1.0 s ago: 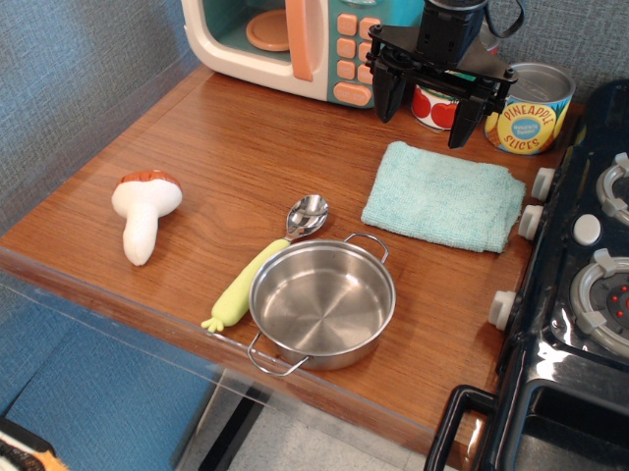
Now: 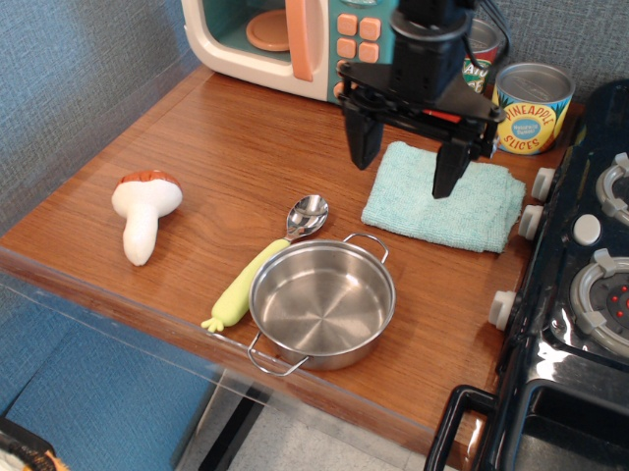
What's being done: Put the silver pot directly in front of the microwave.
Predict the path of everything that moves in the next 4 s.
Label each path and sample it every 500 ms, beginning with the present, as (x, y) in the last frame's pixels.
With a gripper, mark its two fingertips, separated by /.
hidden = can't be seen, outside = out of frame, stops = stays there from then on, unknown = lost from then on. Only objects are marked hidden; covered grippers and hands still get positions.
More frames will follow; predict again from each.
silver pot: (322, 305) (322, 305) (322, 305) (315, 300) (308, 295) (270, 158) (214, 79) (188, 112) (187, 124)
black robot gripper: (362, 168)/(439, 197) (333, 258)/(409, 297) (311, 347)/(381, 397) (329, 343)/(372, 376) (347, 339)/(363, 355) (314, 183)/(328, 196) (257, 97)/(269, 107) (228, 128)/(242, 138) (220, 136)/(250, 148)

